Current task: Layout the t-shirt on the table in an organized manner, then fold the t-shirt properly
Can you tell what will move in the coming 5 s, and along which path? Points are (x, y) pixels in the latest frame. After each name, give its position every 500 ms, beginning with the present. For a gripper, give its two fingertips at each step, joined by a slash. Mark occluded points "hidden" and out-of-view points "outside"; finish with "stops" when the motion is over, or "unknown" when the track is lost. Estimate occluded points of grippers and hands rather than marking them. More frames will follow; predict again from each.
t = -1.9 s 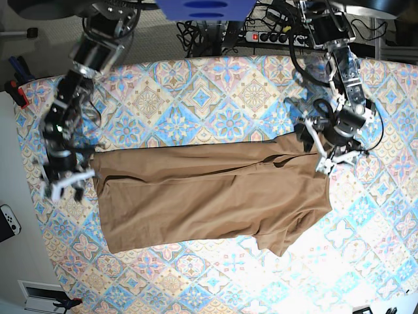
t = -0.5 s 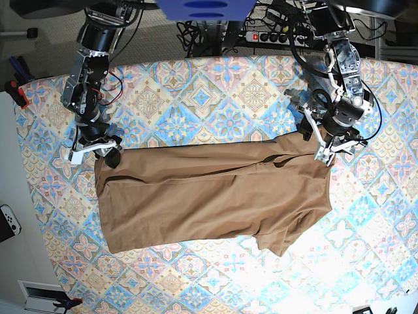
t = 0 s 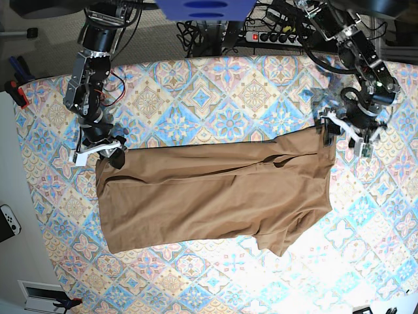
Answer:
brown t-shirt: (215, 192) (215, 192) (215, 192) (215, 188) (217, 179) (218, 166) (218, 151) (219, 137) (212, 132) stops
robot's left gripper: (347, 151)/(326, 148) (350, 140)/(332, 141) (326, 151)/(308, 149) (319, 142)/(318, 142) (325, 128)/(324, 128) (329, 114)/(328, 114) (329, 103)/(328, 103) (331, 82)/(330, 82) (331, 82)/(330, 82) (331, 84)/(330, 84) (339, 88)/(327, 84)
robot's right gripper: (124, 158)/(115, 153) (124, 158)/(115, 153) (124, 157)/(115, 152) (121, 147)/(121, 146) (117, 139)/(116, 138) (109, 122)/(108, 122) (108, 110)/(108, 110) (108, 98)/(107, 98) (100, 89)/(100, 89) stops

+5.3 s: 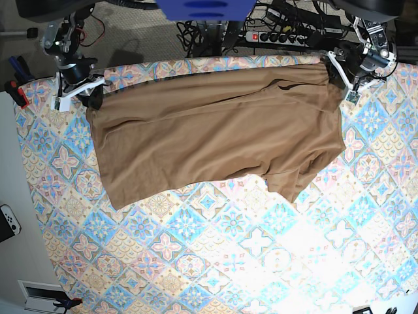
robot's left gripper: (345, 86)/(332, 81) (346, 89)/(333, 83) (354, 95)/(341, 89) (343, 104)/(329, 99) (341, 120)/(326, 116) (342, 135)/(327, 132) (355, 142)/(336, 139) (360, 144)/(340, 141) (360, 144)/(340, 141) (365, 149)/(346, 145) (348, 200)/(331, 193)
robot's right gripper: (99, 98)/(95, 97) (103, 98)/(91, 94) (104, 95)/(93, 92) (108, 89)/(96, 85) (99, 117)/(88, 113) (93, 122)/(82, 118) (105, 175)/(92, 173) (112, 179)/(101, 177) (117, 177)/(107, 175) (131, 179)/(120, 178) (132, 178)/(121, 177)

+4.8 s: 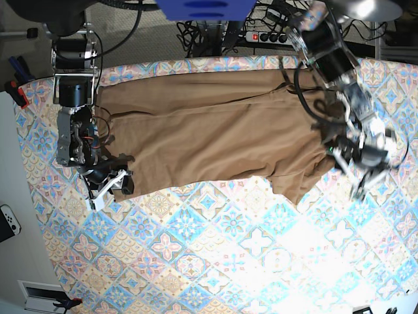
brown t-shirt: (221, 130) (221, 130) (221, 130) (222, 131) (223, 131) (223, 130) (223, 126) (223, 120) (222, 115) (223, 112) (225, 109)
robot's left gripper: (361, 181)/(343, 175) (322, 197)/(307, 186) (311, 199)/(297, 189) (305, 195)/(293, 190) (301, 192)/(300, 191) (305, 182)/(304, 181) (308, 164)/(307, 163) (312, 152)/(311, 152) (323, 142)/(321, 141) (322, 136)/(321, 135) (331, 132)/(329, 131)
robot's right gripper: (131, 178)/(121, 178) (132, 178)/(121, 177) (132, 178)/(121, 177) (132, 178)/(121, 177) (127, 176)/(126, 176) (127, 176)/(126, 176) (130, 166)/(129, 166) (116, 164)/(115, 164) (108, 158)/(107, 158) (112, 145)/(111, 145) (111, 133)/(110, 133)

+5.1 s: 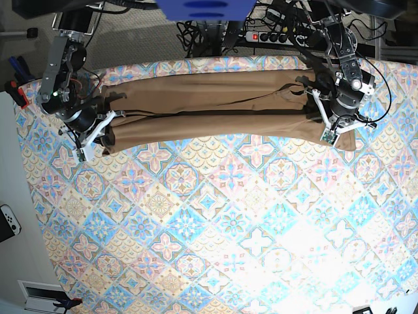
brown t-shirt: (225, 109) (225, 108) (230, 106) (236, 104) (241, 101) (249, 95) stops
robot's left gripper: (331, 130)/(330, 129) (331, 131)/(330, 130) (336, 126)/(334, 126) (335, 121)/(334, 121) (345, 119)/(343, 118) (343, 112)/(342, 111) (346, 111)/(333, 105) (365, 114)/(351, 112) (369, 110)/(355, 111) (359, 115)/(345, 116) (366, 139)/(352, 141)
robot's right gripper: (109, 133)/(108, 133) (106, 133)/(106, 133) (113, 128)/(112, 128) (128, 127)/(127, 127) (128, 116)/(127, 116) (132, 109)/(131, 109) (147, 107)/(136, 109) (147, 107)/(136, 109) (147, 107)/(136, 109) (152, 106)/(142, 108) (153, 106)/(142, 109)

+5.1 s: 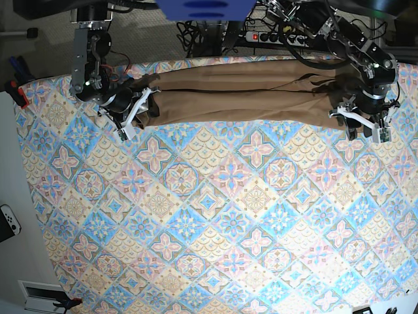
brown t-shirt: (251, 94) (251, 94) (251, 94) (251, 94) (252, 93) (253, 93) (244, 100) (228, 112) (213, 124) (192, 123) (204, 121)
robot's right gripper: (153, 106)/(142, 109) (153, 123)/(142, 127) (110, 132)/(96, 132) (118, 120)/(106, 118) (130, 100)/(120, 99) (139, 95)/(128, 95) (163, 90)/(152, 92) (152, 104)/(149, 105) (94, 146)/(92, 146) (73, 144)/(69, 144) (95, 159)/(91, 160)

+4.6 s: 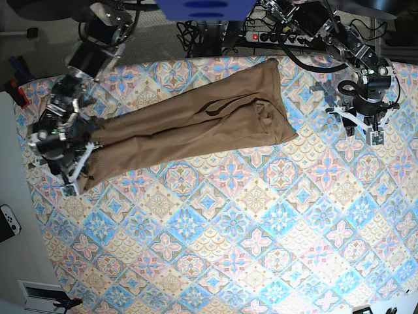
brown t-shirt: (194, 124) (208, 120) stops
robot's left gripper: (365, 138)/(351, 140) (365, 138)/(351, 139) (365, 138)/(351, 139) (364, 138)/(350, 139) (364, 138)/(350, 139) (364, 138)/(350, 139) (366, 135)/(352, 136) (361, 139)/(346, 139) (360, 139)/(346, 139) (342, 113)/(319, 114) (311, 111)/(290, 108)
robot's right gripper: (73, 156)/(69, 157) (106, 142)/(103, 143) (130, 128)/(127, 129) (152, 134)/(149, 136) (163, 132)/(158, 136) (195, 129)/(182, 142) (166, 151)/(165, 152) (161, 142)/(160, 142) (191, 121)/(190, 121) (187, 122)/(186, 122) (187, 122)/(186, 122)

